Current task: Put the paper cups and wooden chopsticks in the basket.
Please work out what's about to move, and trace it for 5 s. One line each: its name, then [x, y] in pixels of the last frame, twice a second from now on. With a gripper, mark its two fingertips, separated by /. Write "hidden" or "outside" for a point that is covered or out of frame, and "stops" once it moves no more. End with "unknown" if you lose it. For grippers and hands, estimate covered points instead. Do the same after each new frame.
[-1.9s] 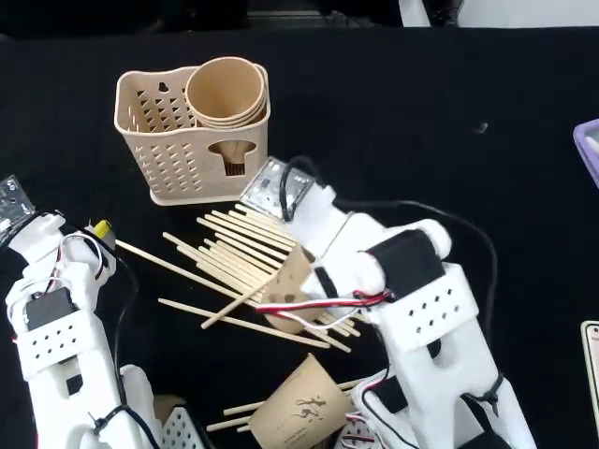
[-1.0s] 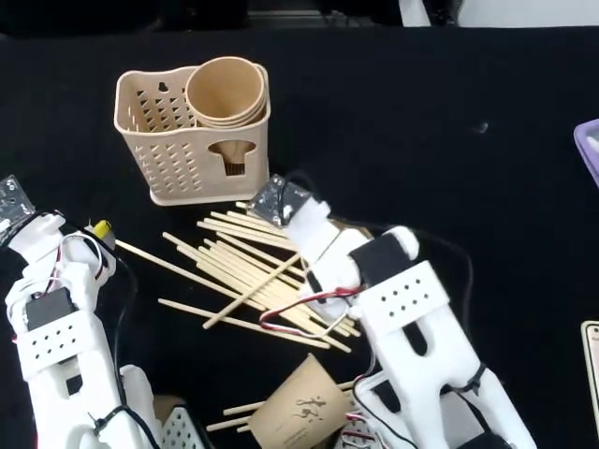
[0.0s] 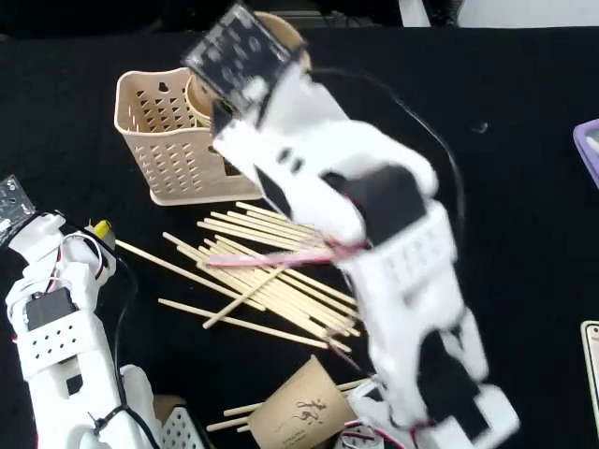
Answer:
brown paper cup: [259, 62] [235, 73] [226, 87] [225, 95] stops
brown paper cup: [301, 410] [301, 410] [301, 410] [301, 410] [301, 410] [301, 410] [297, 413] [290, 420] [265, 355] [308, 283] [310, 262]
wooden chopstick: [271, 275] [271, 275] [271, 275] [271, 275] [271, 275] [271, 275] [271, 275] [271, 275] [271, 275] [271, 275] [258, 262]
right gripper: [264, 90]/[272, 84] [239, 95]/[247, 90] [224, 100]/[243, 90] [219, 97]/[252, 84] [295, 185]/[325, 166] [325, 327]/[333, 299] [328, 401]/[318, 376] [319, 415]/[312, 402] [306, 353]/[306, 343] [332, 286]/[340, 279] [333, 269]/[347, 260]

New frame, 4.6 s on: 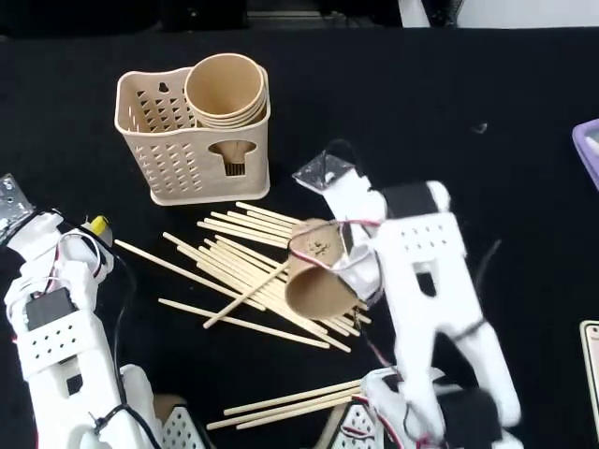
brown paper cup: [320, 269] [307, 260] [295, 251] [283, 244] [274, 247] [280, 267] [354, 275] [351, 289] [343, 284] [308, 194] [244, 77]
wooden chopstick: [271, 275] [255, 259] [239, 243] [226, 230] stops
right gripper: [339, 273]/[349, 268] [331, 268]/[346, 259] [323, 264]/[343, 249] [314, 261]/[336, 243] [299, 268]/[311, 249] [303, 277]/[312, 268] [369, 268]/[382, 262] [368, 277]/[381, 269] [364, 268]/[376, 260] [336, 177]/[347, 171] [274, 58]/[285, 52]

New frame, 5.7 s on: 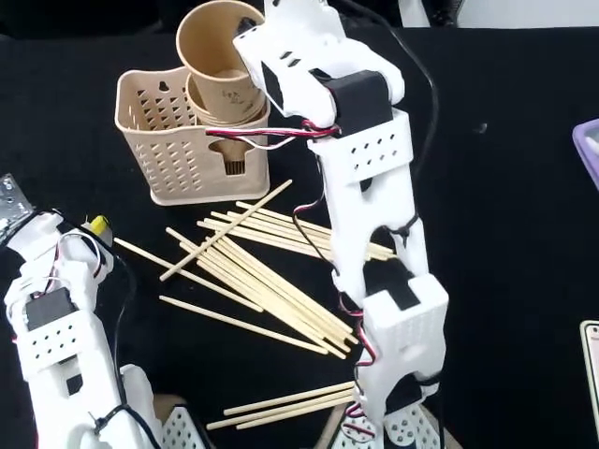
brown paper cup: [226, 59] [216, 51] [211, 64] [212, 78] [212, 77] [220, 71] [224, 83] [224, 93] stops
left gripper: [80, 230]/[101, 218] [80, 230]/[101, 218] [80, 230]/[101, 218] [80, 230]/[101, 218] [80, 230]/[101, 218] [80, 230]/[101, 218] [80, 230]/[101, 218] [80, 230]/[101, 218] [80, 230]/[101, 218] [80, 230]/[101, 218] [139, 250]/[173, 249]
right gripper: [243, 30]/[255, 24] [240, 27]/[251, 21] [232, 45]/[243, 39] [232, 58]/[249, 49] [232, 56]/[251, 47] [229, 57]/[255, 45] [234, 61]/[262, 48] [261, 94]/[289, 81] [294, 235]/[312, 214] [305, 368]/[308, 342] [381, 299]/[401, 283]

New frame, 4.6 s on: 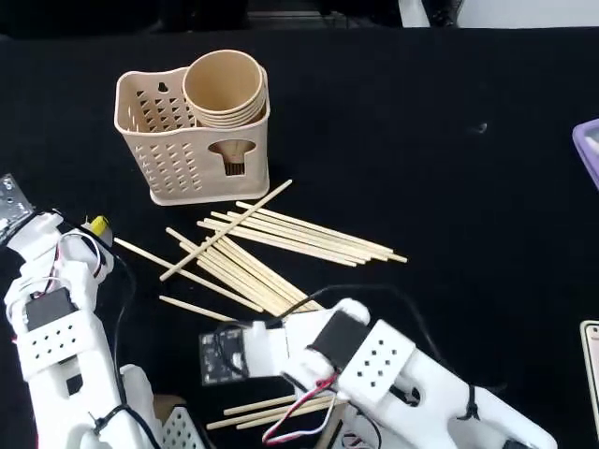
wooden chopstick: [310, 393] [310, 393] [310, 393] [310, 393] [310, 392] [308, 390] [307, 388] [307, 386] [305, 383] [303, 381] [302, 379]
wooden chopstick: [299, 405] [299, 405] [299, 405] [299, 405] [299, 402] [296, 396] [294, 392] [294, 390] [293, 387] stops
wooden chopstick: [324, 405] [324, 405] [324, 405] [324, 405] [323, 402] [320, 396] [318, 393] [318, 391] [318, 388] [318, 388] [318, 394]
left gripper: [80, 230]/[101, 218] [154, 254]/[191, 256] [270, 360]/[279, 398] [288, 377]/[298, 418] [291, 382]/[298, 414] [288, 385]/[292, 403] [284, 383]/[287, 396] [283, 382]/[286, 395] [284, 379]/[287, 392] [285, 376]/[289, 391] [288, 375]/[292, 393]
right gripper: [305, 385]/[305, 359] [401, 277]/[425, 264] [489, 305]/[515, 303] [535, 305]/[562, 304] [562, 302]/[589, 302] [568, 299]/[594, 299] stops

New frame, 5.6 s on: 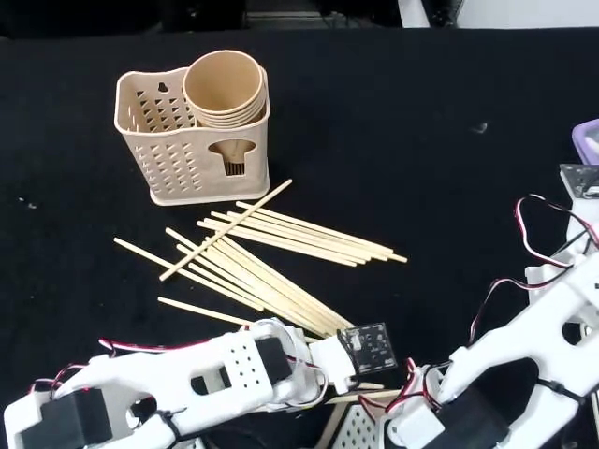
wooden chopstick: [299, 376] [297, 366] [296, 355] [296, 355] [296, 355] [296, 355] [296, 354] [296, 346] [296, 340] [293, 340] [285, 339]
wooden chopstick: [290, 384] [290, 379] [287, 371] [287, 371] [288, 371] [288, 369] [288, 363] [286, 343] [279, 310] [279, 308] [280, 304]
wooden chopstick: [318, 401] [318, 401] [318, 401] [318, 401] [318, 398] [316, 388] [309, 371] [295, 368] [294, 371] stops
left gripper: [290, 373]/[297, 396] [292, 366]/[303, 395] [290, 358]/[301, 392] [295, 376]/[305, 410] [292, 374]/[301, 412] [286, 363]/[295, 399] [282, 353]/[288, 378] [270, 340]/[278, 370] [264, 326]/[278, 368] [271, 321]/[285, 357] [266, 324]/[276, 350]

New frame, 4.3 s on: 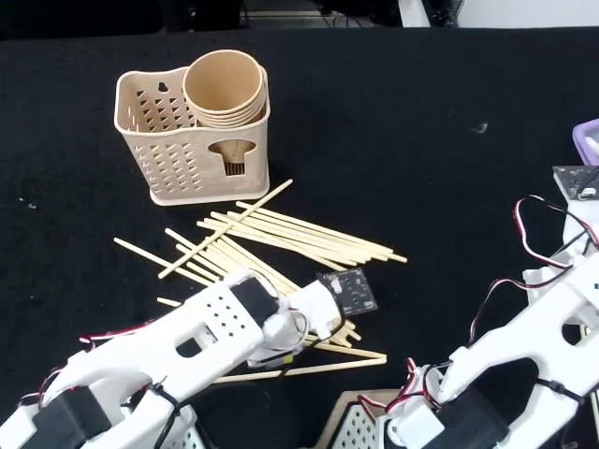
wooden chopstick: [243, 323] [250, 326] [257, 329] [260, 325] [237, 266] [170, 148] [102, 72] [98, 21] [127, 33] [139, 74] [143, 96]
wooden chopstick: [296, 340] [288, 339] [281, 338] [272, 330] [242, 269] [174, 147] [105, 69] [101, 19] [129, 32] [163, 74] [189, 98]
left gripper: [273, 320]/[288, 359] [268, 323]/[279, 353] [263, 326]/[270, 346] [256, 322]/[260, 334] [225, 270]/[231, 279] [161, 168]/[172, 170] [90, 72]/[104, 68] [87, 13]/[103, 11] [119, 24]/[135, 21] [65, 62]/[113, 72] [22, 140]/[85, 151]
right gripper: [565, 301]/[592, 301] [565, 301]/[592, 301] [565, 301]/[592, 301] [561, 304]/[587, 304] [532, 314]/[558, 316] [444, 285]/[470, 283] [385, 278]/[410, 273] [365, 280]/[389, 273] [365, 281]/[389, 274] [366, 280]/[390, 273] [342, 301]/[361, 288]

